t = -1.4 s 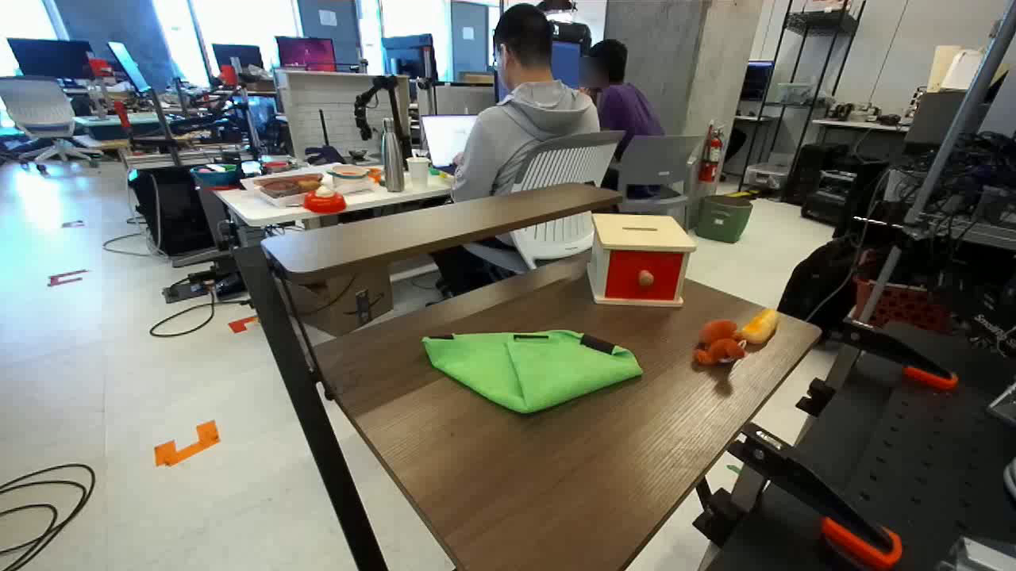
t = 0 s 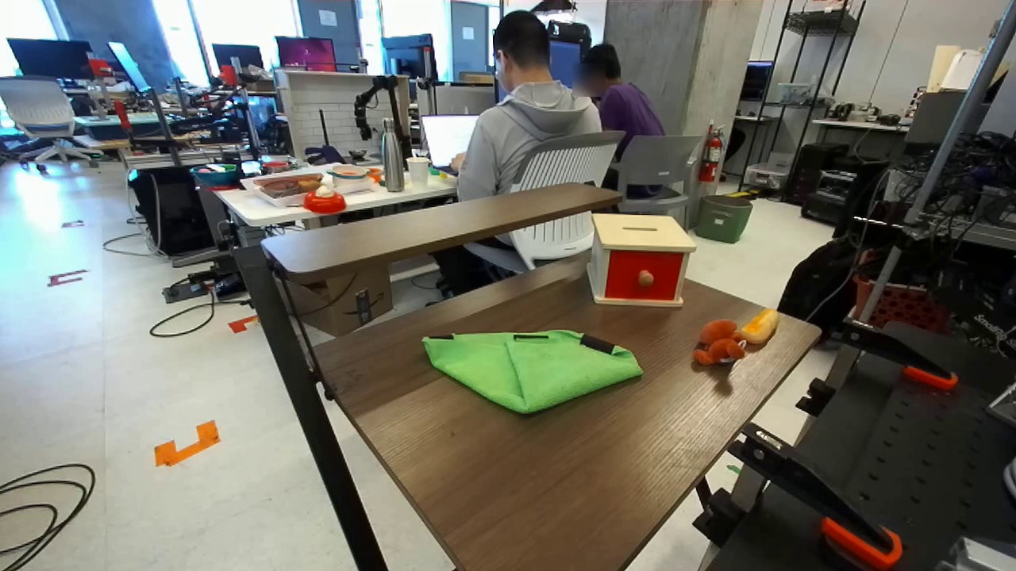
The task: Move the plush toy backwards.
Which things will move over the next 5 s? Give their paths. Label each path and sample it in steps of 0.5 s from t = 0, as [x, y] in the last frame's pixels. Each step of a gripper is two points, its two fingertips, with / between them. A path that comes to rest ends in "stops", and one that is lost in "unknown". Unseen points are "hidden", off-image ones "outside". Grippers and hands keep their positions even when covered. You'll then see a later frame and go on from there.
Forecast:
gripper: outside outside [813, 131]/[804, 149] [783, 220]/[770, 240] [783, 284]/[773, 308] [770, 309]/[763, 337] [755, 321]/[749, 348] [748, 338]/[746, 349] [735, 332]/[735, 332] [731, 321]/[728, 332] [708, 311]/[703, 337]

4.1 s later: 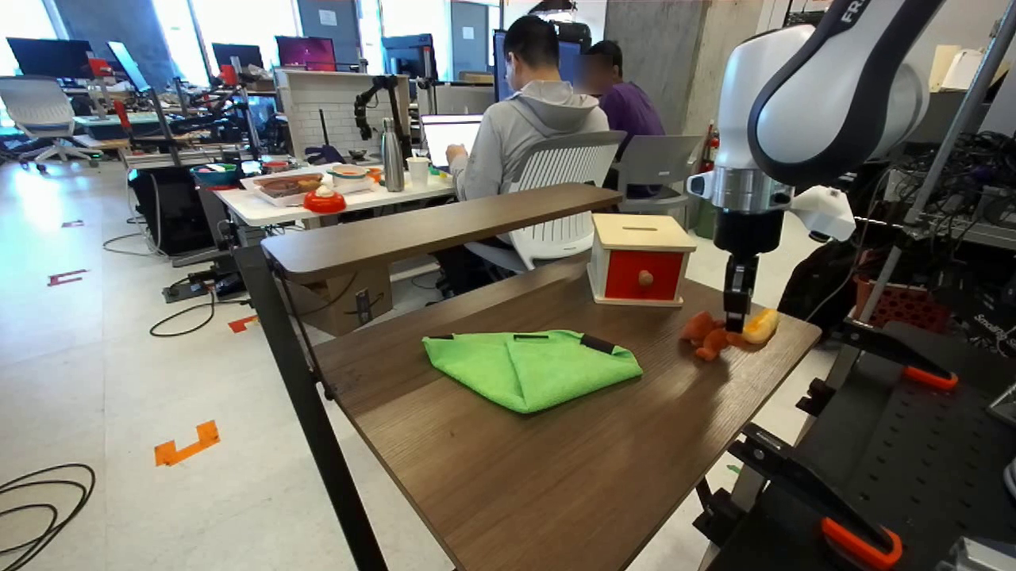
orange-brown plush toy: [710, 336] [706, 338] [702, 340] [701, 341] [702, 336] [691, 319] [651, 275] [590, 230] [556, 238] [554, 275] [547, 293]
gripper: [734, 331]/[734, 331] [728, 319]/[725, 332] [706, 308]/[700, 337] [702, 318]/[698, 336] [701, 326]/[701, 329] [697, 319]/[696, 321] [653, 266]/[652, 268] [589, 212]/[588, 214] [555, 230]/[554, 232] [557, 273]/[556, 274] [554, 285]/[547, 293]

